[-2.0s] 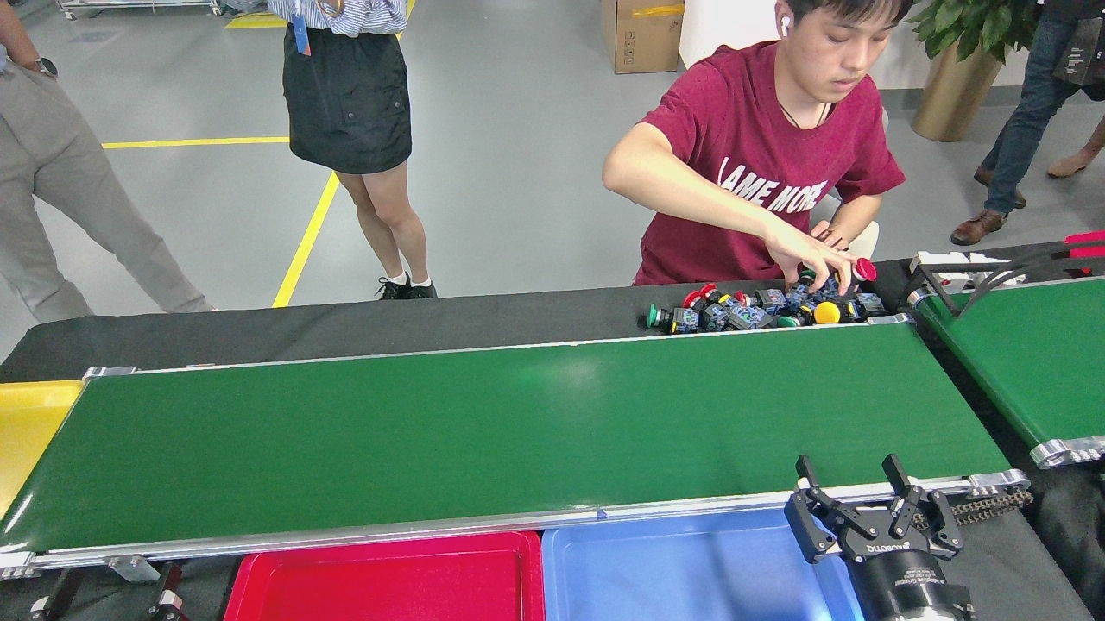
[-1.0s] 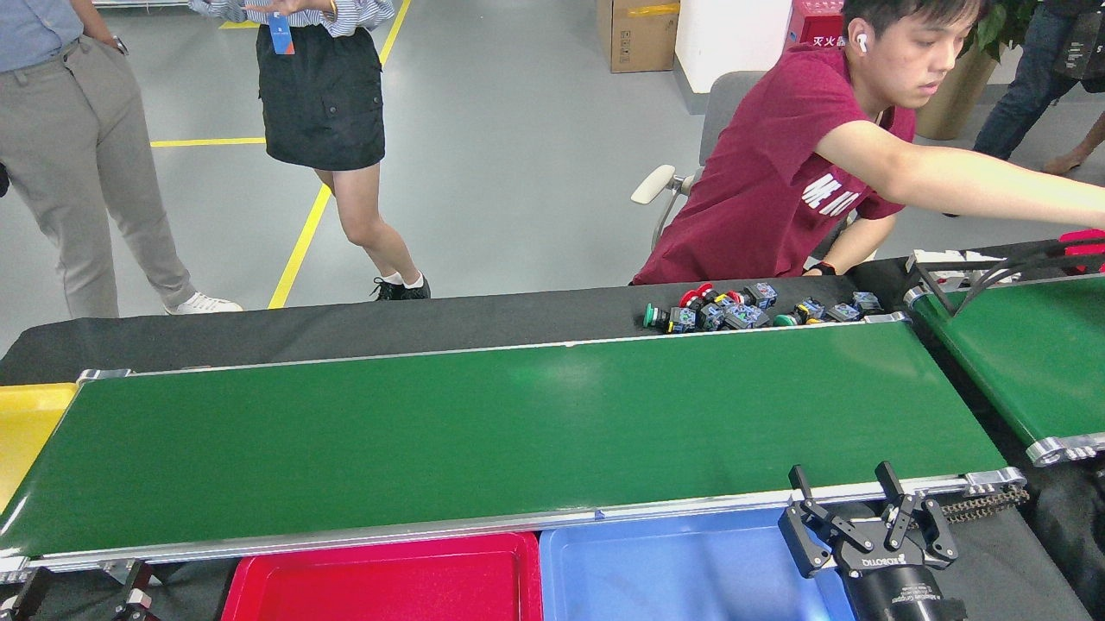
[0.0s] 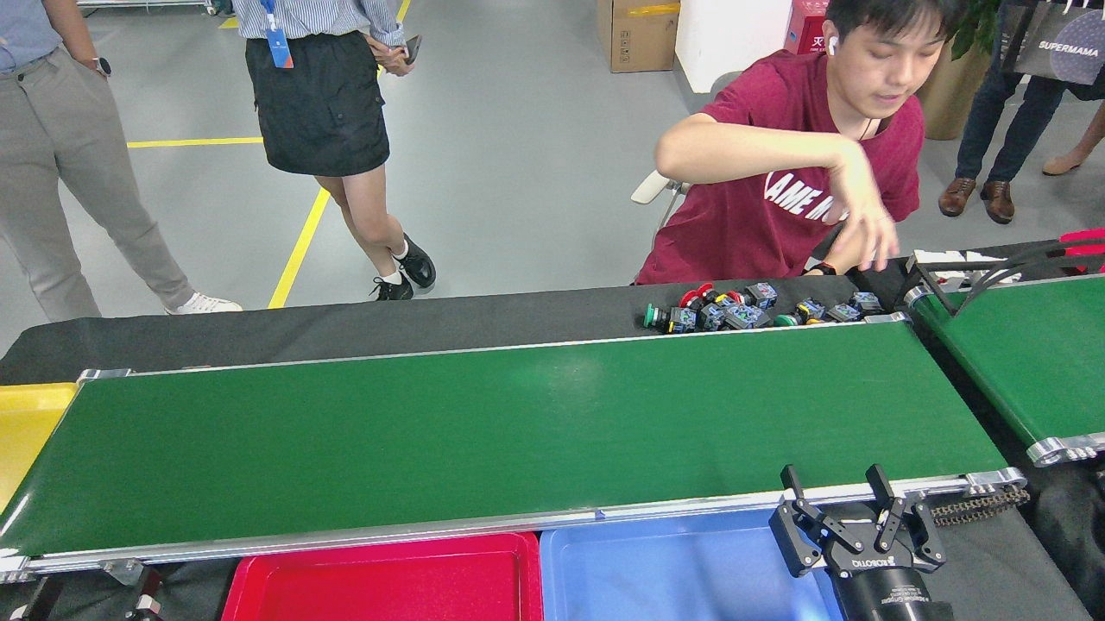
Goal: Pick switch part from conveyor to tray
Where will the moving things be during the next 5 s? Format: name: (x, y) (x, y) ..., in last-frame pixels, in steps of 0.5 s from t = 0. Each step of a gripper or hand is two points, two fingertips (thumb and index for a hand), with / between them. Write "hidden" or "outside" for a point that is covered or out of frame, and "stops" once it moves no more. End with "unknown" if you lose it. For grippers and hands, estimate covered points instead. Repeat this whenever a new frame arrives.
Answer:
red push-button switch: hidden hidden hidden (1095, 348) (1070, 356) (1029, 362) (950, 381) (895, 393) (870, 399) stops
green push-button switch: hidden (1102, 302) (1084, 304) (1055, 305) (1019, 308) (983, 312) (959, 324) (922, 337) (897, 350) (901, 363) (905, 374)
green push-button switch: hidden hidden hidden (1086, 316) (1058, 319) (1022, 322) (994, 334) (947, 355) (926, 360) (917, 370) (918, 375)
green push-button switch: (798, 314) (809, 313) (808, 312) (808, 309) (812, 288) (1065, 315) (1082, 345) (1051, 361) (1012, 375) (970, 409) (970, 424)
yellow push-button switch: (836, 314) (834, 311) (834, 310) (832, 309) (831, 280) hidden (1095, 340) (1074, 346) (1043, 356) (1020, 375) (994, 402)
red push-button switch: (863, 304) (863, 304) (859, 306) (854, 307) (850, 272) hidden hidden hidden (1090, 343) (1078, 362) (1073, 382)
white circuit breaker: (988, 271) (988, 271) (988, 271) (988, 271) (988, 271) (988, 271) (988, 271) (990, 271) (1004, 275) (1032, 286) (1068, 303)
red push-button switch: (758, 297) (758, 297) (758, 297) (758, 297) (758, 297) (758, 297) (758, 297) (760, 297) (769, 299) (790, 306) (818, 322)
red push-button switch: (746, 316) (746, 316) (746, 316) (746, 316) (746, 316) (746, 316) (746, 316) (748, 316) (757, 318) (783, 323) (831, 331)
green push-button switch: (670, 317) (670, 317) (670, 317) (670, 317) (670, 317) (670, 317) (670, 317) (672, 318) (681, 320) (701, 322) (726, 327)
red push-button switch: (706, 309) (706, 309) (706, 309) (706, 309) (706, 309) (706, 309) (706, 309) (708, 309) (717, 311) (738, 315) (765, 321)
red push-button switch: (723, 300) (723, 300) (723, 300) (723, 300) (723, 300) (723, 300) (723, 300) (725, 301) (734, 303) (755, 307) (781, 314)
green push-button switch: (734, 321) (734, 321) (734, 321) (734, 321) (734, 321) (734, 321) (734, 321) (736, 321) (745, 323) (767, 326) (800, 331)
human hand: (836, 245)/(863, 267) (810, 300)/(836, 312) (796, 312)/(823, 321) (796, 312)/(827, 321) (795, 283)/(827, 292) outside (917, 238)/(939, 266) (915, 247)/(932, 269) outside (815, 257)/(835, 271) (809, 322)/(841, 330)
robot's left gripper: (60, 578)/(151, 572) (57, 580)/(148, 573) (55, 580)/(147, 573) (55, 580)/(147, 573) (56, 578)/(148, 571) (56, 577)/(148, 570) (60, 574)/(151, 569) (63, 576)/(154, 570) (65, 574)/(156, 569) (117, 546)/(201, 547) (145, 524)/(226, 529)
robot's right gripper: (866, 469)/(787, 470) (866, 469)/(787, 471) (865, 470)/(787, 471) (865, 470)/(787, 472) (863, 471)/(785, 473) (863, 471)/(785, 473) (863, 471)/(785, 473) (865, 477)/(788, 478) (893, 439)/(818, 432) (913, 405)/(842, 393) (931, 397)/(860, 383)

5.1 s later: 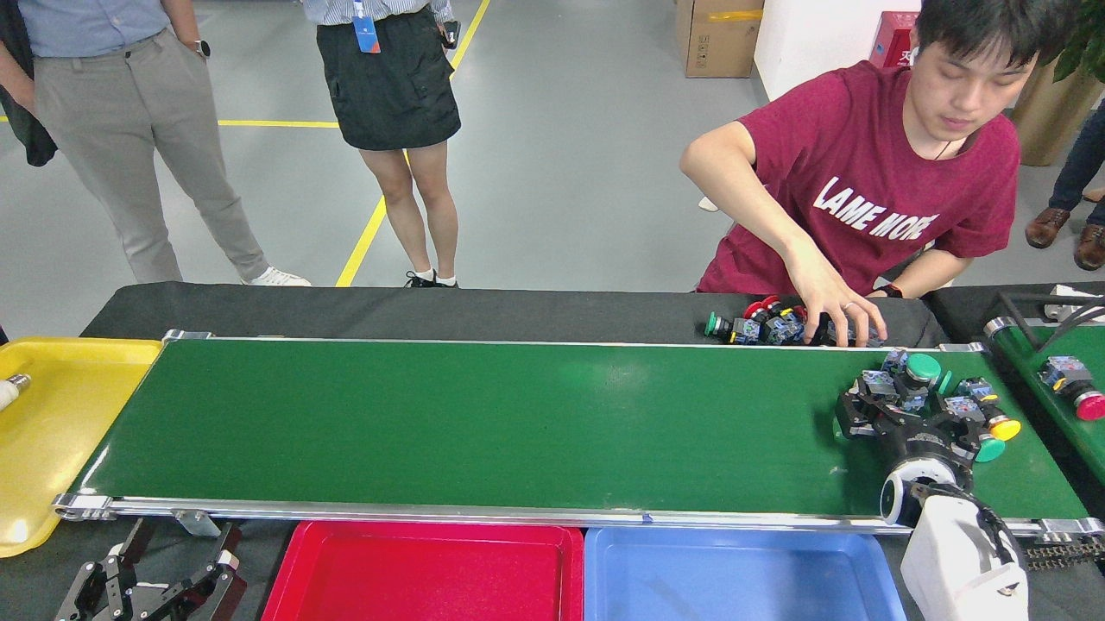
red push-button switch: (868, 400) (846, 397) (722, 441) (557, 585) (541, 593) (533, 597) (528, 599) (528, 599) (536, 597) (546, 594) (546, 594)
green push-button switch: (906, 376) (867, 369) (727, 408) (555, 542) (531, 557) (514, 565) (509, 568) (509, 568) (517, 565) (527, 562) (528, 561)
green push-button switch: (919, 376) (886, 356) (852, 331) (884, 301) (939, 305) hidden (1084, 396) (1040, 408) (1018, 426) (999, 442) (968, 443)
green push-button switch: (970, 428) (938, 413) (896, 407) (866, 409) (834, 410) (793, 407) (750, 404) (715, 404) (693, 401) (680, 396) (655, 437)
yellow push-button switch: (988, 409) (965, 407) (922, 400) (892, 402) (860, 403) (819, 400) (776, 397) (741, 397) (714, 387) (693, 373) (657, 407)
red push-button switch: (1072, 386) (991, 404) (949, 400) (920, 402) (886, 403) (845, 400) (803, 397) (769, 397) (747, 387) (731, 375) (705, 371)
white circuit breaker: hidden (1098, 379) (1067, 379) (1032, 396) (1009, 410) (966, 406) (921, 402) (888, 402) (865, 407) (845, 412) (816, 411)
red push-button switch: (825, 326) (824, 328) (821, 319) (846, 307) (964, 318) (1081, 343) (1047, 354) (1005, 368) (986, 394) (969, 412) (939, 412)
red push-button switch: (843, 333) (843, 337) (830, 332) (848, 336) (884, 341) (877, 338) (920, 342) (1046, 362) (1047, 380) (1023, 403) (997, 405)
green push-button switch: (732, 328) (734, 329) (729, 328) (733, 328) (734, 329) (728, 327) (720, 326) (720, 326) (730, 329) (743, 331) (784, 306)
red push-button switch: (772, 323) (774, 322) (767, 321) (773, 323) (774, 323) (767, 321) (758, 319) (758, 319) (769, 325) (783, 330) (822, 301)
red push-button switch: (787, 316) (789, 315) (783, 313) (786, 314) (788, 316) (780, 314) (772, 312) (772, 312) (785, 319) (801, 326) (843, 298)
green push-button switch: (808, 333) (807, 333) (806, 330) (827, 329) (821, 343) (814, 341) (806, 340) (806, 340) (818, 342) (834, 347) (836, 348)
human hand: (808, 338)/(843, 345) (818, 330)/(848, 341) (813, 321)/(842, 324) (839, 306)/(873, 308) (901, 307)/(925, 302) outside (911, 328)/(932, 339) (1033, 344)/(1049, 354) (877, 308)/(899, 322) (730, 324)/(753, 341) (765, 292)/(788, 315)
robot's left gripper: (153, 521)/(233, 527) (151, 520)/(231, 527) (144, 526)/(225, 532) (143, 525)/(224, 530) (143, 526)/(224, 531) (143, 528)/(224, 533) (128, 541)/(211, 544) (123, 543)/(207, 545) (129, 535)/(212, 538) (155, 503)/(235, 510) (157, 502)/(237, 510)
robot's right gripper: (933, 398)/(865, 385) (880, 369)/(866, 368) (703, 412)/(691, 419) (562, 530)/(521, 593) (574, 494)/(524, 549) (799, 390)/(730, 394) (898, 532)/(818, 528) (852, 465)/(778, 464) (729, 400)/(664, 404) (720, 387)/(671, 390) (686, 359)/(662, 366)

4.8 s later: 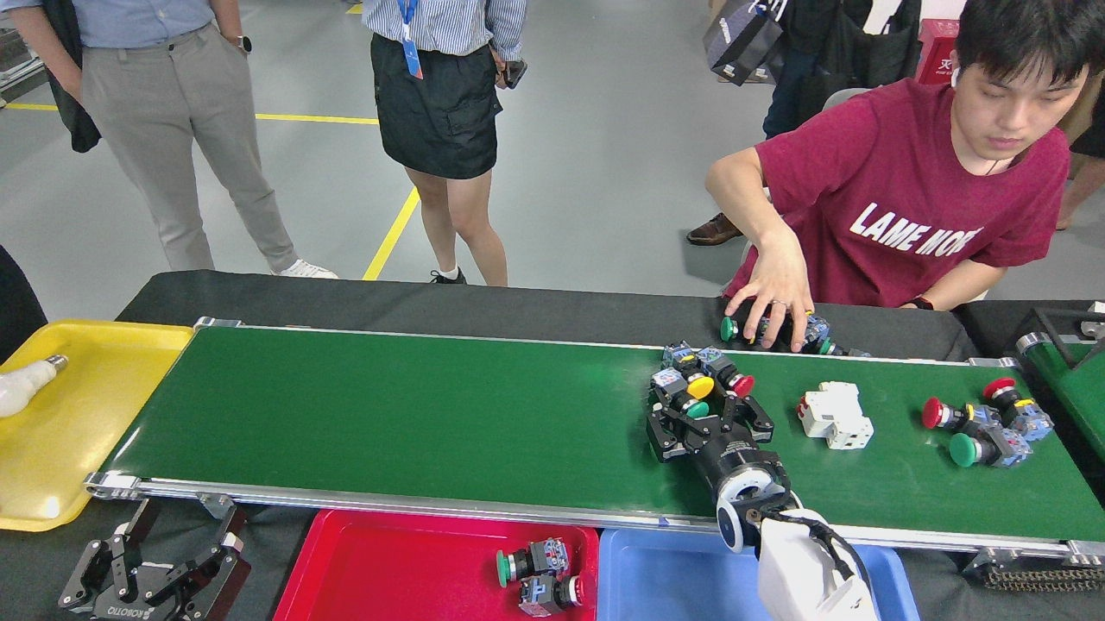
red push-button switch: (551, 593) (541, 595) (543, 591) (541, 590) (518, 593) (504, 593) (509, 592) (518, 588) (509, 588) (516, 590) (534, 589)
green push-button switch: (532, 561) (523, 562) (520, 557) (516, 554) (490, 559) (475, 561) (480, 559) (490, 554) (480, 555) (488, 555) (501, 555)
green push-button switch: (989, 447) (943, 438) (902, 435) (863, 432) (794, 419) (731, 410) (699, 405) (684, 391) (641, 368) (602, 466) (525, 573)
green push-button switch: (680, 393) (627, 488) (534, 561) (458, 602) (422, 614) (408, 616) (411, 616) (421, 612) (412, 614) (419, 614) (429, 617)
yellow push-button switch: (689, 371) (620, 448) (536, 555) hidden hidden hidden hidden hidden hidden hidden hidden
red push-button switch: (725, 373) (682, 370) (644, 369) (610, 368) (547, 369) (488, 371) (461, 371) (439, 369) (393, 371) (384, 457) (413, 549)
white circuit breaker: (836, 414) (793, 408) (752, 406) (714, 403) (649, 398) (590, 398) (561, 398) (537, 400) (493, 403) (467, 404) (450, 402)
white circuit breaker: (1100, 321) (1090, 314) (1085, 311) (1079, 308) (1077, 296) (1017, 351) (966, 367) (955, 391) (908, 386) (890, 394) (881, 407)
red push-button switch: (960, 416) (915, 409) (876, 406) (838, 403) (771, 392) (709, 385) (675, 381) (644, 379) (598, 379) (575, 381) (558, 383)
red push-button switch: (1019, 409) (973, 400) (933, 397) (894, 393) (824, 379) (761, 371) (736, 374) (719, 374) (683, 368) (664, 372) (651, 376)
green push-button switch: (748, 330) (827, 279) (1020, 367) (979, 398) (891, 384) (826, 373) (800, 376) (779, 383) (733, 380) (713, 385) (699, 392)
red push-button switch: (787, 330) (862, 268) (1039, 339) (1042, 386) (949, 384) (876, 376) (851, 383) (832, 388) (785, 385) (766, 392) (753, 398)
red push-button switch: (808, 328) (883, 265) (1052, 330) (1079, 367) (986, 370) (907, 364) (886, 369) (865, 376) (818, 373) (800, 379) (789, 388)
green push-button switch: (841, 350) (831, 346) (826, 344) (820, 342) (783, 331) (755, 324) (777, 321) (1041, 288) (992, 325) (957, 385) (946, 412)
human hand: (727, 314)/(748, 338) (809, 267)/(835, 289) (1005, 344)/(1042, 369) (1048, 285)/(1096, 302) (1049, 278)/(1080, 297) (928, 277)/(949, 289) (746, 302)/(763, 317) (1015, 263)/(1041, 272) (910, 236)/(938, 240) (766, 275)/(798, 274) outside
robot's left gripper: (156, 502)/(236, 509) (154, 505)/(234, 512) (152, 509)/(232, 516) (172, 503)/(252, 513) (427, 429)/(497, 459) (437, 386)/(504, 405) (436, 376)/(499, 389) (422, 371)/(484, 379) (390, 371)/(394, 371) (368, 434)/(372, 435) (381, 547)/(434, 606)
robot's right gripper: (695, 383)/(671, 387) (645, 443)/(623, 458) (571, 542)/(525, 611) (648, 444)/(593, 488) (856, 461)/(787, 461) (830, 483)/(761, 489) (720, 406)/(656, 412) (700, 389)/(666, 393) (644, 377)/(639, 378) (624, 471)/(620, 475) (571, 564)/outside

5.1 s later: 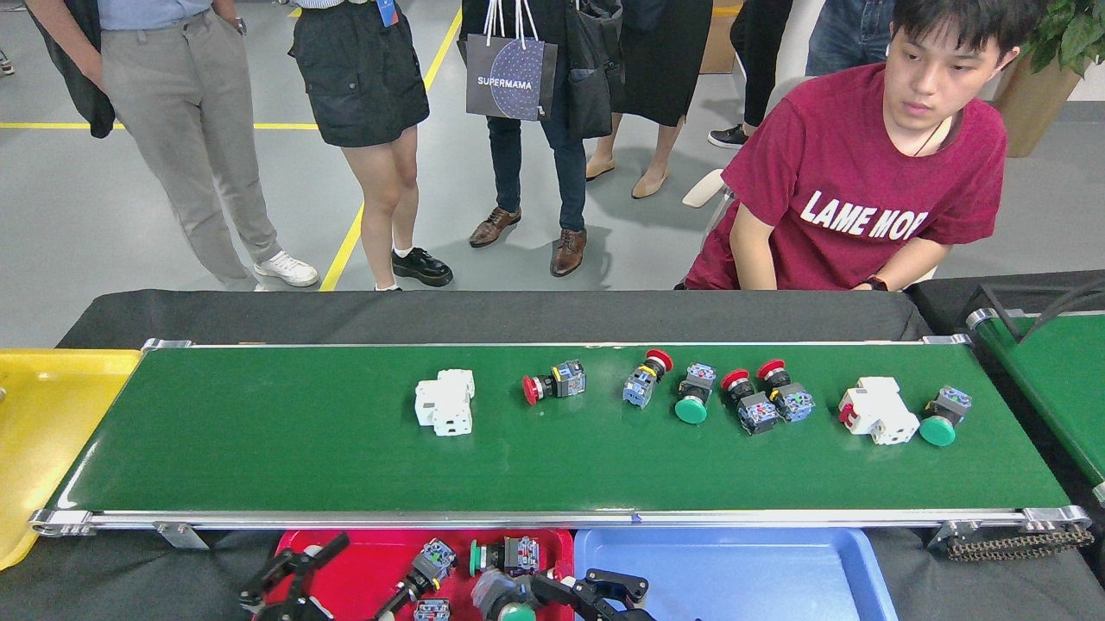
red push-button switch: (539, 588) (541, 587) (521, 590) (514, 588) (527, 585) (556, 580) (555, 581) (536, 587) (513, 590) stops
green push-button switch: (504, 555) (505, 556) (481, 561) (474, 560) (488, 556) (520, 549) (518, 550) (497, 556) (473, 562) stops
green push-button switch: (502, 599) (455, 613) (433, 618) (427, 617) (440, 613) (470, 605) (470, 605) hidden (425, 618) stops
green push-button switch: (432, 618) (415, 618) (396, 619) (391, 619) (402, 618) (432, 612) (432, 612) hidden hidden hidden hidden
red push-button switch: (423, 571) (420, 571) (400, 578) (393, 580) (407, 573) (437, 559) (435, 561) (413, 576) (390, 585) stops
white circuit breaker: (445, 402) (412, 402) (348, 413) (302, 417) (306, 404) (409, 402) (470, 469) (554, 567) (649, 615) (672, 619) (675, 619)
white circuit breaker: (879, 411) (843, 410) (778, 400) (732, 398) (713, 401) (725, 402) (715, 395) (707, 438) (791, 558) (817, 587) (792, 609)
red push-button switch: (554, 383) (521, 383) (461, 388) (416, 392) (399, 388) (409, 376) (376, 376) (312, 387) (239, 406) (205, 408) (177, 407)
red push-button switch: (647, 378) (614, 378) (554, 378) (510, 380) (492, 380) (501, 374) (467, 375) (406, 381) (336, 394) (303, 398) (273, 398)
green push-button switch: (696, 393) (662, 393) (600, 392) (556, 392) (539, 392) (546, 390) (511, 390) (450, 395) (382, 406) (348, 408) (318, 409)
red push-button switch: (749, 400) (716, 400) (652, 397) (608, 397) (589, 398) (596, 398) (561, 399) (500, 401) (434, 410) (399, 414) (370, 415)
red push-button switch: (786, 390) (752, 390) (689, 385) (644, 385) (627, 387) (634, 390) (600, 390) (539, 391) (474, 397) (440, 400) (410, 401)
green push-button switch: (944, 416) (911, 415) (844, 402) (796, 399) (782, 403) (806, 408) (783, 392) (719, 386) (654, 384) (622, 388) (593, 391)
robot's left gripper: (358, 545)/(413, 598) (228, 532)/(306, 537) (278, 454)/(352, 460) (271, 425)/(341, 423) (286, 392)/(287, 392) (471, 427)/(474, 429) (462, 447)/(465, 449) (566, 553)/(571, 559) (641, 599)/outside (535, 540)/(603, 593) (175, 540)/(255, 547)
robot's right gripper: (551, 573)/outside (675, 438)/(621, 474) (834, 442)/(764, 442) (831, 480)/(760, 482) (746, 434)/(678, 438) (766, 395)/(703, 393) (710, 375)/(704, 376) (692, 444)/(687, 446) (793, 563)/(788, 567) (844, 579)/(792, 619) (858, 478)/(802, 505)

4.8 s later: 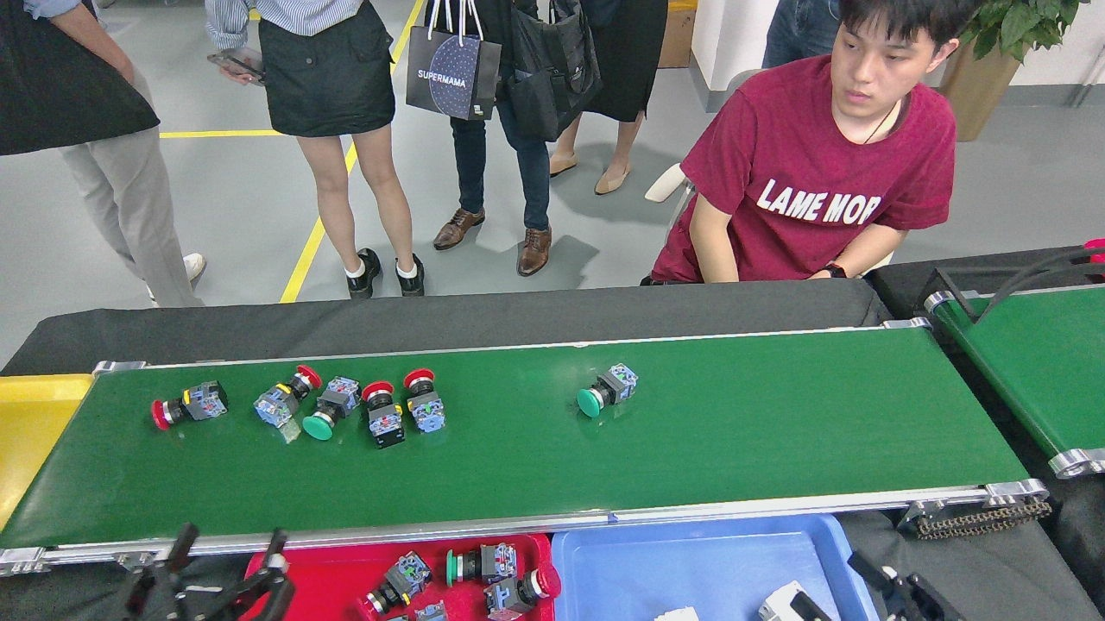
red push-button switch: (521, 590) (515, 590) (510, 590) (508, 590) (506, 590) (509, 590) (512, 590) (514, 590) (507, 590) (499, 591) (497, 592)
green push-button switch: (482, 562) (475, 562) (470, 562) (468, 562) (466, 563) (468, 564) (471, 564) (472, 564) (467, 564) (458, 567) (455, 568)
red push-button switch: (397, 585) (392, 585) (386, 586) (383, 586) (381, 586) (384, 585) (388, 585) (389, 585) (381, 587) (374, 589) (372, 590)
white circuit breaker: (677, 619) (670, 619) (665, 618) (663, 618) (661, 618) (663, 619) (667, 619) (669, 619) (662, 619) (653, 617) (650, 616)
white circuit breaker: (794, 611) (785, 607) (778, 603) (775, 602) (773, 602) (775, 603) (779, 605) (781, 605) (775, 603) (764, 600) (761, 599)
red push-button switch: (190, 405) (147, 410) (102, 418) (61, 424) (19, 448) (10, 457) (10, 464) (8, 470) (3, 473) hidden hidden
red push-button switch: (287, 397) (243, 402) (198, 409) (160, 413) (119, 417) (87, 418) (55, 416) (28, 420) (16, 428) (6, 430) (2, 431)
green push-button switch: (331, 407) (288, 412) (243, 417) (204, 420) (163, 425) (131, 428) (100, 428) (67, 430) (17, 445) (7, 451) (3, 454)
red push-button switch: (383, 414) (339, 417) (294, 422) (257, 425) (253, 424) (303, 483) (388, 577) (405, 606) (398, 607) (390, 609) (389, 609)
red push-button switch: (423, 400) (381, 404) (337, 409) (304, 407) (295, 399) (296, 402) (276, 407) (244, 409) (197, 415) (145, 424) (144, 427)
green push-button switch: (606, 390) (564, 392) (522, 394) (486, 397) (446, 401) (414, 403) (384, 405) (352, 408) (304, 413) (257, 421) (237, 419)
robot's left gripper: (195, 527)/(278, 532) (219, 478)/(292, 498) (234, 439)/(301, 454) (225, 426)/(291, 434) (258, 421)/(270, 422) (294, 435)/(300, 437) (362, 576)/outside (144, 589)/(228, 587) (135, 442)/(213, 437) (135, 425)/(209, 414) (137, 424)/(140, 424)
robot's right gripper: (848, 555)/(796, 590) (872, 406)/(805, 406) (857, 476)/(785, 476) (848, 468)/(773, 475) (836, 469)/(762, 477) (835, 473)/(761, 481) (835, 474)/(761, 482) (835, 478)/(761, 486) (832, 478)/(759, 486) (828, 477)/(756, 487) (799, 476)/(728, 490)

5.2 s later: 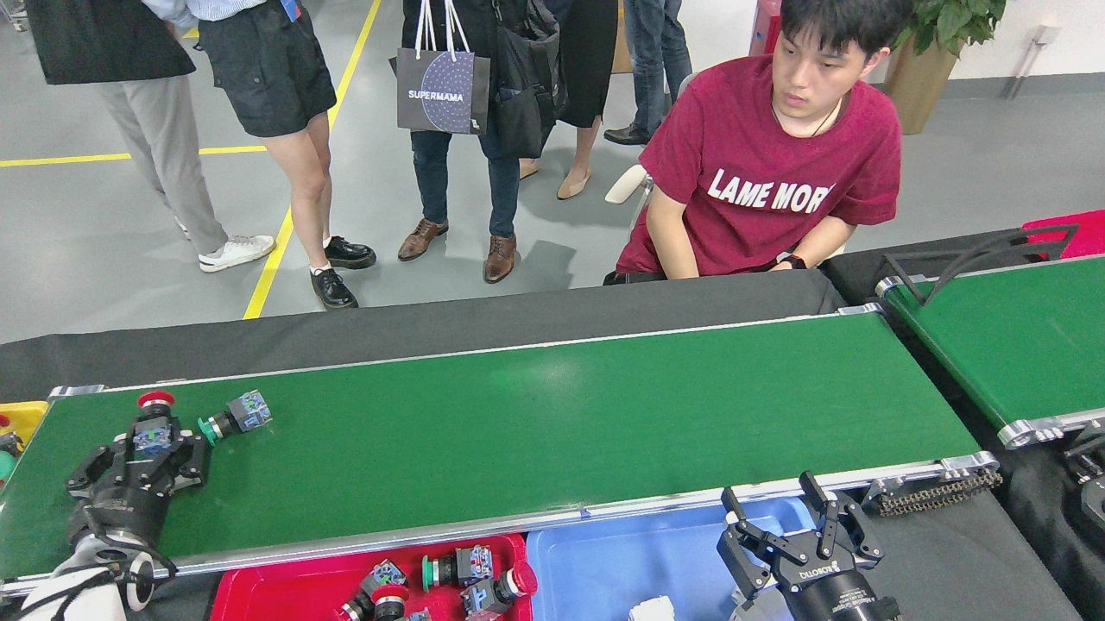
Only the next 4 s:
red push-button switch: (497, 592) (506, 590) (509, 590) (508, 590) (502, 591) (476, 594) (472, 594) (503, 591) (518, 590)
green push-button switch: (456, 568) (466, 566) (468, 566) (467, 566) (460, 567) (432, 574) (429, 575) (463, 566) (478, 563)
green push-button switch: (416, 619) (427, 619) (432, 618) (432, 618) (427, 619) hidden hidden (440, 618) (453, 618)
red push-button switch: (373, 590) (380, 588) (381, 587) (380, 587) (374, 588) (345, 601) (341, 602) (375, 587) (393, 580)
white circuit breaker: (651, 616) (661, 619) (664, 619) (664, 619) (657, 618) (630, 612) (626, 611) (658, 618) (674, 619)
white circuit breaker: (761, 599) (772, 602) (775, 604) (774, 603) (768, 601) (737, 593) (733, 592) (768, 600) (785, 605)
red push-button switch: (2, 431) (5, 417) (7, 414) (6, 415) (2, 420) hidden hidden (10, 412) (26, 408)
green push-button switch: (3, 454) (16, 447) (19, 444) (18, 444) (10, 448) hidden hidden (22, 440) (42, 429)
red push-button switch: (390, 609) (399, 607) (405, 606) (405, 605) (400, 605) (372, 614) (369, 614) (401, 603) (423, 599)
red push-button switch: (154, 426) (311, 585) hidden hidden hidden hidden hidden hidden hidden
green push-button switch: (235, 416) (234, 417) (203, 419) (165, 422) (120, 430) (37, 462) (28, 461) (185, 442) (335, 579)
robot's left gripper: (165, 415)/(167, 415) (318, 574)/(339, 596) (253, 589)/outside (133, 576)/(217, 591) (65, 436)/(141, 443) (4, 477)/(83, 465) (28, 464)/(42, 462) (207, 431)/(219, 434) (329, 561)/(390, 607)
robot's right gripper: (798, 477)/(728, 492) (804, 480)/(734, 494) (808, 483)/(737, 496) (808, 483)/(737, 496) (808, 483)/(737, 497) (777, 457)/(708, 475) (774, 454)/(705, 472) (822, 464)/(748, 474) (841, 475)/(765, 479)

